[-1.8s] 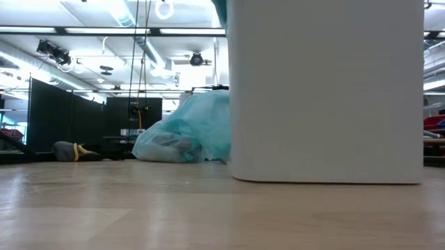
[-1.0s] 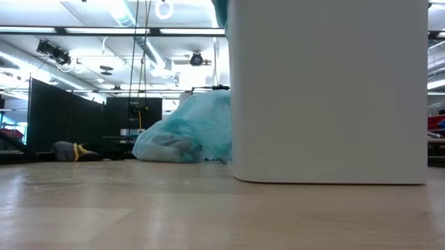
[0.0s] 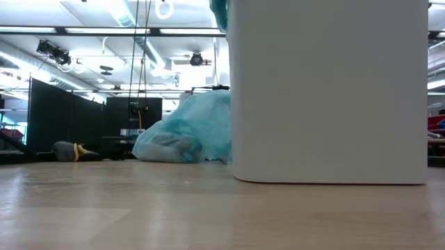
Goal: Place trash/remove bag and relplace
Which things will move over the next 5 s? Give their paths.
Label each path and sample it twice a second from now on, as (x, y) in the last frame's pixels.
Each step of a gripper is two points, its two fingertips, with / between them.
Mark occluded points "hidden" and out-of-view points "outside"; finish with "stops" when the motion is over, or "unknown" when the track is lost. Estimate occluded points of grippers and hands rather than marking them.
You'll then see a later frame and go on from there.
white trash bin: (329, 87) (329, 87) (329, 87) (327, 87) (322, 87) (320, 87) (323, 87) (321, 89) (319, 90) stops
empty teal bin liner: (307, 10) (307, 10) (307, 10) (305, 10) (301, 10) (300, 8) (302, 5) (299, 8) stops
robot's left gripper: outside outside outside outside outside outside outside (203, 15)/(203, 13) (199, 5)/outside outside outside
robot's right gripper: outside outside outside outside (358, 14)/(358, 14) (353, 9)/(353, 9) outside outside outside outside outside

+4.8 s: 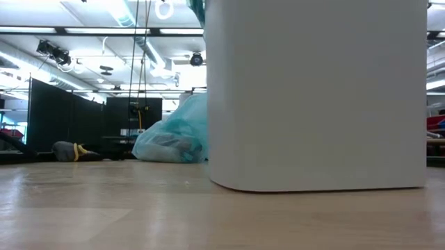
white trash bin: (316, 90) (318, 90) (320, 90) (310, 90) (304, 91) stops
empty teal bin liner: (296, 7) (298, 7) (301, 7) (296, 7) (301, 11) (309, 14) stops
robot's right gripper: outside outside/(353, 0) (349, 2)/(349, 3) (358, 13)/(358, 13) (369, 53)/(369, 53) (377, 37)/(375, 40) (388, 19)/(378, 33) outside outside outside outside/(412, 2)

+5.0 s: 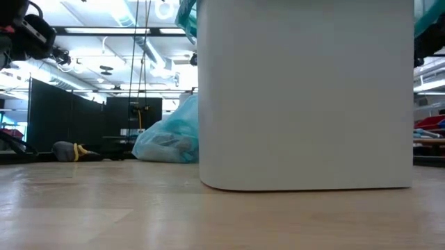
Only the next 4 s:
robot's right gripper: outside/(412, 2) (404, 11)/(385, 26) (407, 9)/(388, 25) stops

